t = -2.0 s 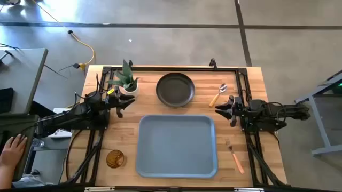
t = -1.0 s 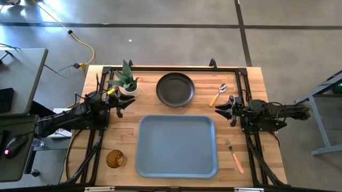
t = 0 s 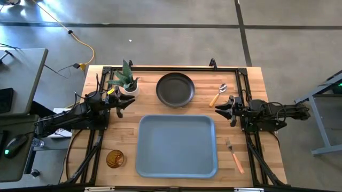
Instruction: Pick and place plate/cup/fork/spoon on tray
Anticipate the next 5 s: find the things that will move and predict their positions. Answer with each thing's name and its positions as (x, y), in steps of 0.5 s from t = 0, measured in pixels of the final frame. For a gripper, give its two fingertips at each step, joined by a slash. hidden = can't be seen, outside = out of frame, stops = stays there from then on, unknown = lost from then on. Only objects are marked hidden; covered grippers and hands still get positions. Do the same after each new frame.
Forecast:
robot's left gripper: (135, 98)/(135, 100) (135, 98)/(135, 100) (135, 98)/(135, 100) (135, 98)/(135, 100) (135, 97)/(135, 100) (135, 98)/(135, 100) (135, 96)/(135, 99) (125, 90)/(124, 95) (117, 93)/(117, 98) (114, 97)/(113, 102) (113, 111)/(111, 115)

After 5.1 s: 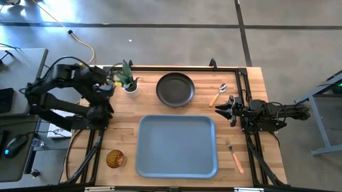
amber glass cup: (115, 159) (115, 159) (115, 159) (115, 159) (115, 159) (115, 159) (116, 158) (120, 155) (134, 140) (146, 125) (151, 118)
robot's left gripper: (113, 114)/(112, 118) (112, 124)/(111, 130) (112, 137)/(111, 143) (115, 141)/(115, 147) (116, 146)/(115, 152) (118, 146)/(118, 152) (118, 148)/(118, 149) (120, 147)/(120, 147) (133, 132)/(133, 132) (144, 110)/(144, 110) (148, 107)/(148, 108)

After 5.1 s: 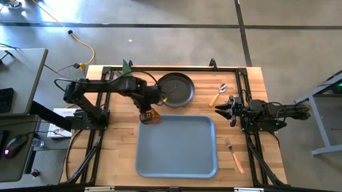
amber glass cup: (152, 117) (152, 120) (152, 124) stops
robot's left gripper: (148, 109)/(148, 109) (150, 120)/(150, 120) (150, 120)/(150, 121) (151, 120)/(151, 120) (150, 119)/(151, 120) (150, 119)/(151, 121) (150, 118)/(151, 121) (150, 117)/(151, 120) (149, 114)/(149, 117) (145, 105)/(146, 109) (158, 83)/(159, 86)

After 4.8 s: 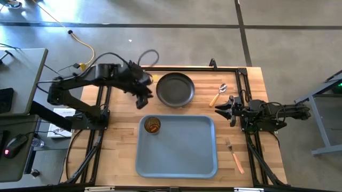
robot's left gripper: (152, 93)/(153, 96) (164, 73)/(165, 77) (165, 68)/(167, 71) (165, 68)/(166, 71) (165, 69)/(166, 72) (164, 70)/(165, 73) stops
robot's right gripper: (215, 111)/(215, 107) (215, 110)/(215, 107) (219, 103)/(218, 101) (225, 101)/(224, 100) (220, 116)/(221, 116) (223, 132)/(226, 131) (225, 150)/(230, 148) (230, 158)/(236, 155) (232, 159)/(238, 155) (233, 160)/(240, 157) (233, 161)/(238, 158)

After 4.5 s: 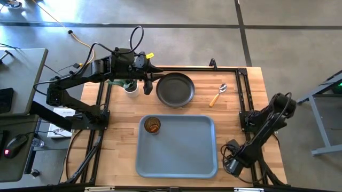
fork with orange handle: (235, 156) (235, 156) (235, 156) (235, 156) (234, 158) hidden hidden hidden hidden (207, 149) (207, 149)
robot's right gripper: (233, 160)/(240, 157) (233, 161)/(238, 158) (234, 160)/(235, 159) (234, 161)/(235, 161) (231, 164)/(232, 163) (226, 161)/(227, 161) (216, 155)/(216, 155) (208, 149)/(209, 149) stops

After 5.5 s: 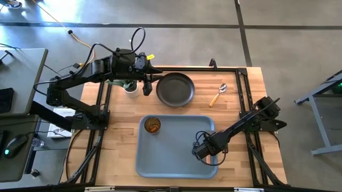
robot's right gripper: (207, 151)/(209, 151) (206, 151)/(208, 151) (206, 151)/(208, 151) (206, 151)/(209, 151) (206, 152)/(208, 152) (205, 152)/(209, 152) (205, 152)/(209, 152) (206, 150)/(210, 150) (204, 141)/(209, 142) (202, 132)/(207, 132) (200, 118)/(205, 118)

